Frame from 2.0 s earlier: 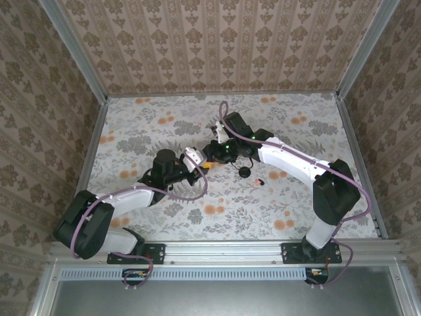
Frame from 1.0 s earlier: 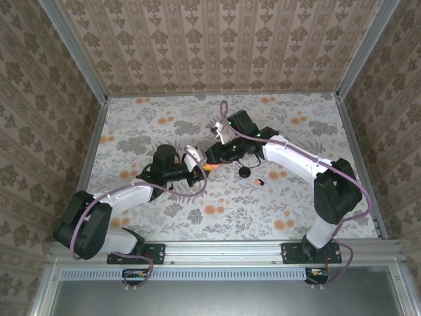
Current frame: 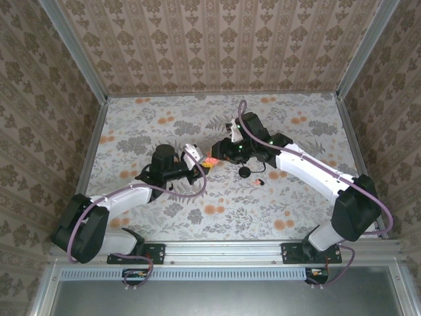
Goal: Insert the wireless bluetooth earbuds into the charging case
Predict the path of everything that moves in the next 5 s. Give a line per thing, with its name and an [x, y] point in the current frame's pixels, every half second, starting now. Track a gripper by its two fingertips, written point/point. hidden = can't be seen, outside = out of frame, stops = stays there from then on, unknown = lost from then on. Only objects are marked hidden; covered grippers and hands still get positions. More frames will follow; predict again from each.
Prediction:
robot's right gripper: [211, 155]/[218, 157] [209, 157]/[215, 157] [206, 159]/[212, 159] stops

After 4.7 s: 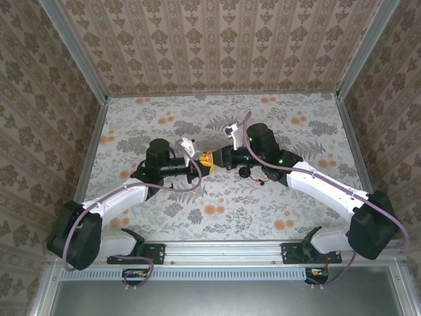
robot's right gripper: [210, 156]/[212, 155] [210, 160]/[212, 158] [213, 159]/[218, 155] [218, 155]/[224, 151] [217, 161]/[222, 159] [213, 159]/[217, 158] [213, 159]/[216, 158] [215, 157]/[217, 156] [216, 155]/[220, 154] [230, 150]/[234, 150] [254, 176]/[261, 177]

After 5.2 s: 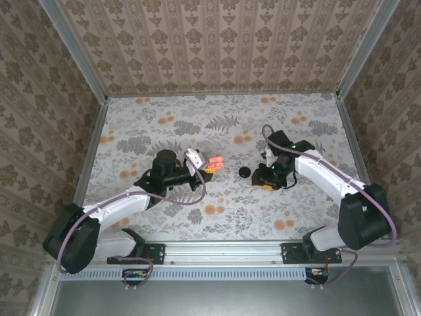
robot's right gripper: [254, 185]/[262, 187] [250, 188]/[259, 191] [250, 183]/[259, 186] [250, 175]/[259, 177] [253, 179]/[262, 178] [251, 179]/[260, 177] [251, 179]/[260, 175] [251, 179]/[259, 175] [251, 181]/[258, 178] stops

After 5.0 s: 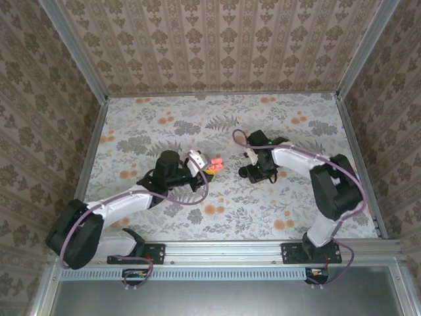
robot's left gripper: [213, 168]/[215, 172] [219, 170]/[221, 173] [221, 168]/[223, 171] [221, 167]/[223, 170] [221, 166]/[223, 169] [221, 166]/[223, 169] [220, 165]/[222, 168] [221, 164]/[223, 167] stops
robot's right gripper: [253, 180]/[257, 179] [242, 168]/[246, 168] [233, 157]/[237, 156] [229, 159]/[233, 158] [227, 160]/[231, 159] [226, 160]/[229, 159] [225, 160]/[229, 159] [227, 159]/[231, 158] [224, 159]/[229, 158] [222, 159]/[228, 158] [221, 158]/[228, 157]

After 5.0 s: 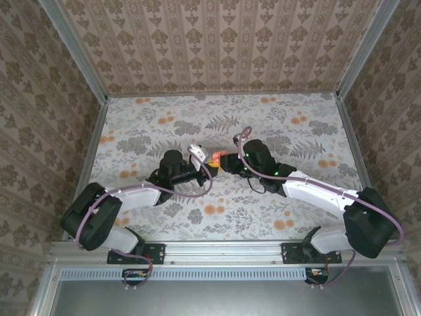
robot's right gripper: [221, 159]/[228, 157] [220, 157]/[228, 156] [220, 156]/[228, 155] [223, 151]/[231, 150] [235, 153]/[240, 152] [235, 159]/[238, 159] [232, 160]/[235, 161] [230, 159]/[233, 159] [228, 160]/[230, 160] [227, 161]/[229, 161] [232, 157]/[237, 157]

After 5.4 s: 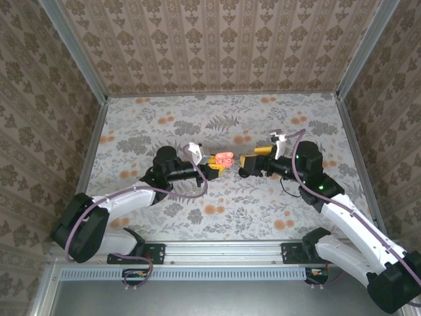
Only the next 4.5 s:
pink charging case: [224, 159] [226, 159] [226, 159] [226, 159] [226, 163] [227, 163] [227, 163] [226, 164] [226, 164] [235, 166]
robot's left gripper: [223, 163]/[225, 167] [225, 163]/[226, 167] [225, 163]/[226, 167] [225, 164]/[226, 168] [226, 165]/[227, 169] [226, 165]/[227, 169] [226, 165]/[227, 169] [226, 166]/[226, 170] [226, 166]/[226, 170] [220, 160]/[224, 175]
robot's right gripper: [241, 157]/[254, 151] [239, 176]/[248, 154] [232, 178]/[236, 158] [227, 172]/[228, 156] [234, 175]/[234, 160] [240, 173]/[242, 158] [231, 173]/[230, 159] [227, 170]/[226, 162] [227, 169]/[227, 164] [235, 169]/[235, 164]

